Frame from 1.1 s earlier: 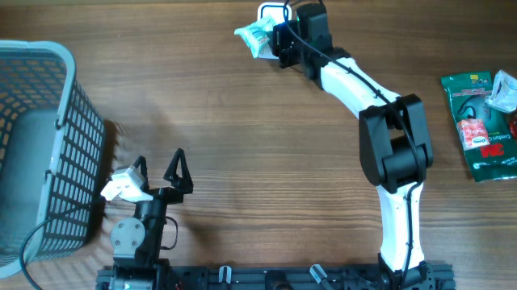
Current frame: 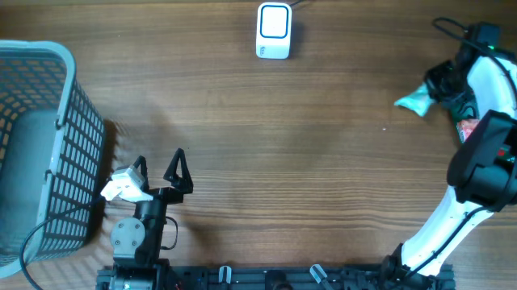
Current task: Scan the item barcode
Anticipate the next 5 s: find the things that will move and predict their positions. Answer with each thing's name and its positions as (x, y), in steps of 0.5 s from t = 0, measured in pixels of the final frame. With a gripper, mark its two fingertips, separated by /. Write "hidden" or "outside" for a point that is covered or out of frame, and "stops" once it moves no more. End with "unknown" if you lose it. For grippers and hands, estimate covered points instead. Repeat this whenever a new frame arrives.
light teal wipes packet: (417, 100) (437, 108) (445, 111) stops
right gripper: (429, 94)/(426, 84) outside (507, 168)/(515, 171) (474, 171)/(496, 173) (424, 150)/(457, 153) (389, 138)/(427, 142) (382, 142)/(423, 146) (378, 144)/(421, 147) (378, 144)/(421, 147) (378, 144)/(421, 147) (372, 147)/(421, 145)

